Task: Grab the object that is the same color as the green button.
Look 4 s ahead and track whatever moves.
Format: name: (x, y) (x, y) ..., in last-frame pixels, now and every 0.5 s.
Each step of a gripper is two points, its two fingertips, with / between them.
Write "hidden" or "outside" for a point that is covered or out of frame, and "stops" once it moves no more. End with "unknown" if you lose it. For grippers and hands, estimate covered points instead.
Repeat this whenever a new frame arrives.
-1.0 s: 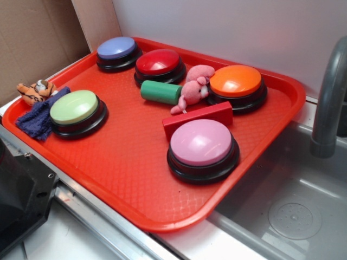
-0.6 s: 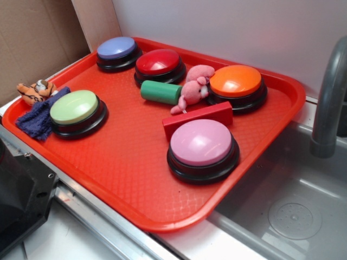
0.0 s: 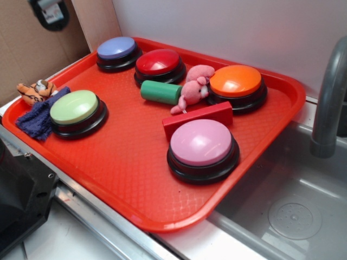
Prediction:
green cylinder: (161, 93) (161, 93) (161, 93) (161, 93) (161, 94) (161, 97) (147, 91) (114, 73) (94, 62)
robot's right gripper: (56, 10)/(68, 24) (107, 36)/(108, 54) (149, 60)/(139, 84) (167, 78)/(152, 103) (181, 91)/(162, 115) (182, 97)/(167, 117) (172, 96)/(159, 114) (140, 74)/(143, 90) (100, 53)/(118, 60)

